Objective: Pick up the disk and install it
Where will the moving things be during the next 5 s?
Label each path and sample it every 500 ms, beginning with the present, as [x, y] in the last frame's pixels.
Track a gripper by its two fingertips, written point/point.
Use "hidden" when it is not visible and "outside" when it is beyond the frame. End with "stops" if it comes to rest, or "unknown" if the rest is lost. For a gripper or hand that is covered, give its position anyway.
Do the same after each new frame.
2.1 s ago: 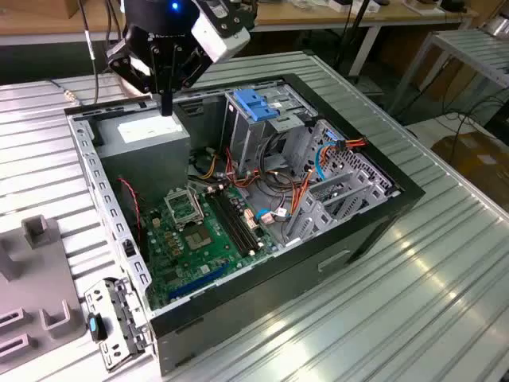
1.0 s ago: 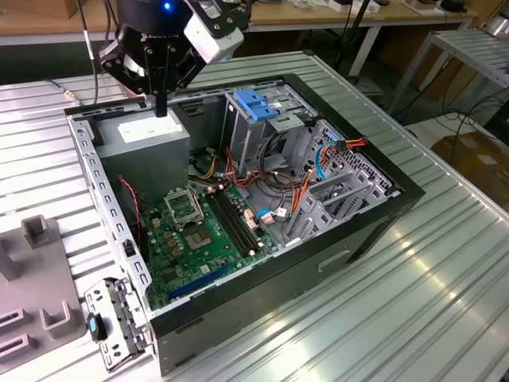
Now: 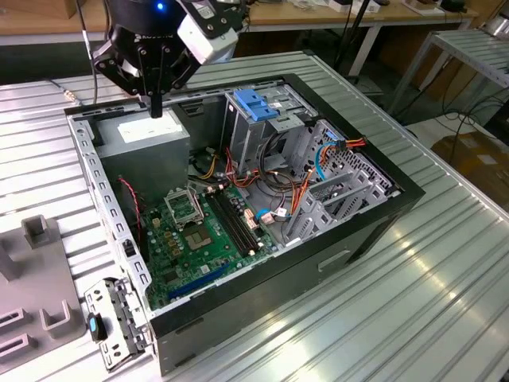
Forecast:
gripper: [159, 116]/[159, 116] [157, 117]/[157, 117] [154, 118]/[154, 118] [151, 118]/[151, 118] [147, 119]/[146, 119] [139, 120]/[138, 120] [135, 121]/[134, 121] [130, 122]/[130, 122] [126, 122]/[125, 122] [122, 123]/[121, 123] [118, 124]/[117, 124]

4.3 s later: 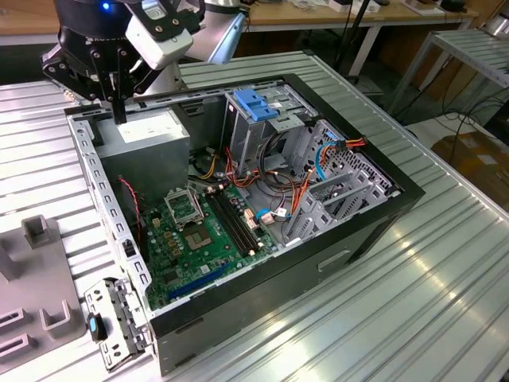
gripper: [123, 123]/[123, 123] [119, 124]/[119, 124] [115, 124]/[115, 124] [110, 125]/[110, 126] [106, 126]/[106, 126] [102, 127]/[102, 127] [96, 127]/[96, 127] [90, 127]/[89, 127] [84, 128]/[84, 128] [78, 128]/[77, 129] [74, 129]/[73, 129]

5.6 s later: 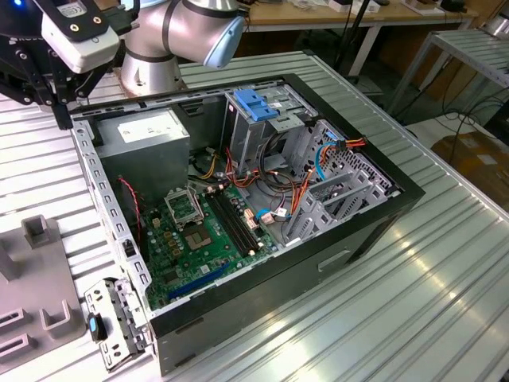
gripper: [70, 129]/[70, 129] [67, 129]/[66, 129] [64, 129]/[63, 129] [61, 129]/[61, 129] [58, 130]/[57, 130] [54, 130]/[53, 130] [51, 130]/[51, 130] [48, 130]/[48, 131] [45, 131]/[45, 131] [41, 131]/[41, 131] [38, 132]/[38, 132]

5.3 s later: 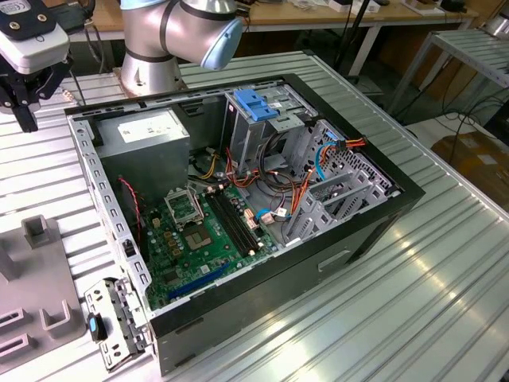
gripper: [36, 132]/[35, 132] [32, 132]/[31, 132] [28, 132]/[27, 133] [17, 132]/[17, 132] [9, 131]/[9, 132] [1, 132]/[0, 132] outside outside outside outside outside

